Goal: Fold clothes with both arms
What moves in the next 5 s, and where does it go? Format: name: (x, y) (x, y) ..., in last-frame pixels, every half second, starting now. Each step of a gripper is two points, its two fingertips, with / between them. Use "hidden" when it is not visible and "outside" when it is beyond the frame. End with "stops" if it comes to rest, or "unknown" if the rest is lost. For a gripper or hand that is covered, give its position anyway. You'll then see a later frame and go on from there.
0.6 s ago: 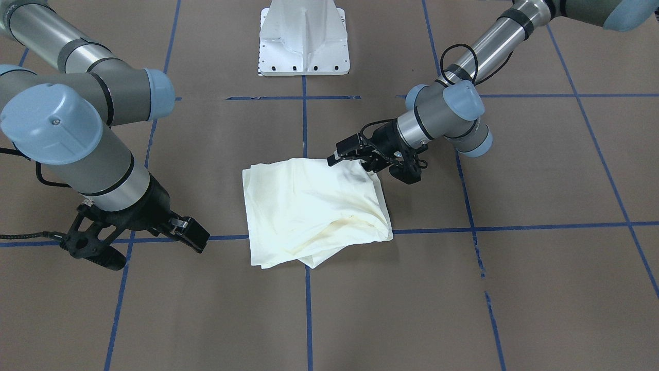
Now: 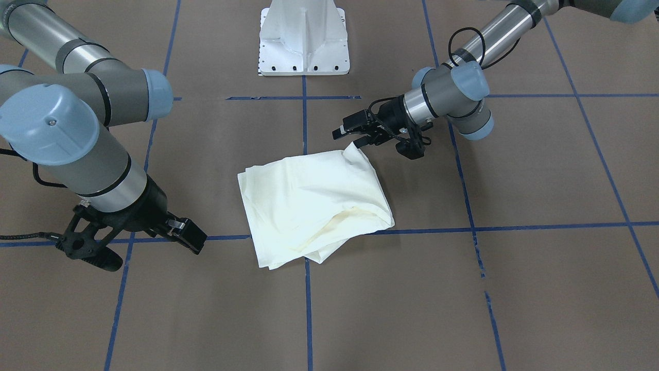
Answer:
cream folded garment: (313, 205) (313, 205) (313, 205) (313, 205) (313, 205) (313, 205) (313, 205) (314, 203) (325, 194) stops
robot's left gripper: (351, 147)/(332, 137) (355, 128)/(337, 117) (371, 141)/(351, 136) (356, 143)/(337, 142) (354, 148)/(341, 148) (354, 150)/(342, 150) (348, 150)/(348, 150) (356, 145)/(356, 145) (372, 139)/(371, 139) (403, 154)/(387, 150) (542, 198)/(506, 191)
robot's right gripper: (199, 249)/(159, 234) (195, 250)/(155, 235) (193, 242)/(153, 229) (193, 241)/(153, 228) (192, 242)/(152, 229) (192, 242)/(152, 228) (190, 242)/(151, 228) (190, 242)/(150, 229) (189, 242)/(149, 229) (172, 244)/(131, 232) (72, 249)/(22, 243)

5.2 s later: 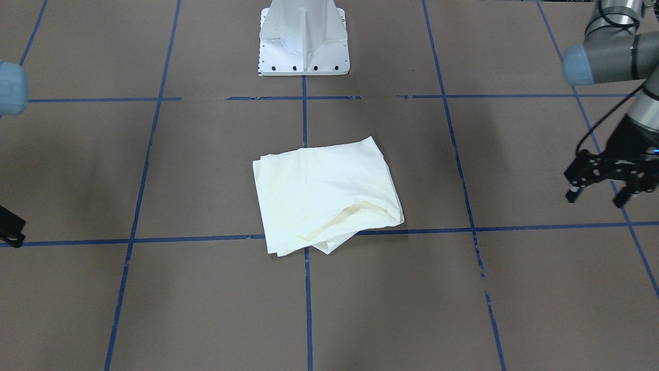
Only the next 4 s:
robot's left gripper: (603, 205)/(560, 200) outside outside outside outside outside stops
robot's right gripper: (29, 243)/outside outside outside outside outside outside outside outside outside

